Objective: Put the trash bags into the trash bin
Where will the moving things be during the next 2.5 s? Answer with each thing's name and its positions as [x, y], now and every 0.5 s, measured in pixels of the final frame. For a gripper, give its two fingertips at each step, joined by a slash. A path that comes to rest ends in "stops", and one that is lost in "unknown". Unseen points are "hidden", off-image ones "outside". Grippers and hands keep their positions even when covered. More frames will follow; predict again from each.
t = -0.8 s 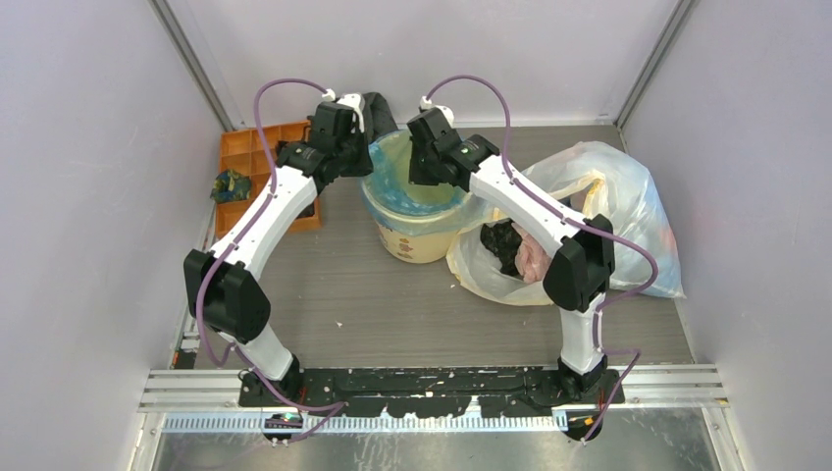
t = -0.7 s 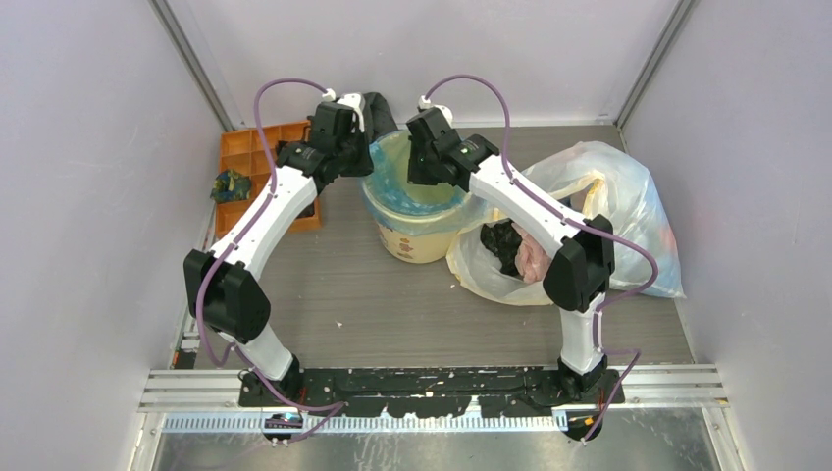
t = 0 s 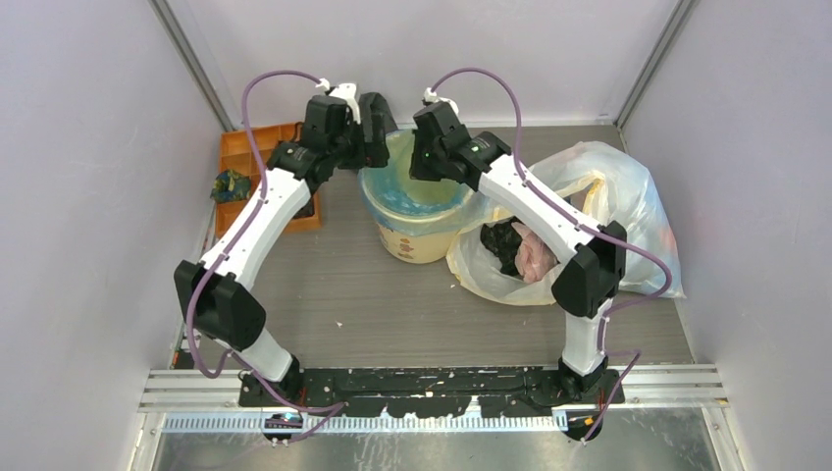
robot's left gripper: [349, 154]/[387, 153] [339, 143]/[380, 142] [331, 191]/[370, 193] [331, 219]/[368, 223] stops
robot's right gripper: [413, 173]/[413, 173] [416, 158]/[439, 161] [450, 171]/[490, 177] [493, 197]/[531, 205] [498, 207]/[536, 216] [490, 207]/[528, 216]

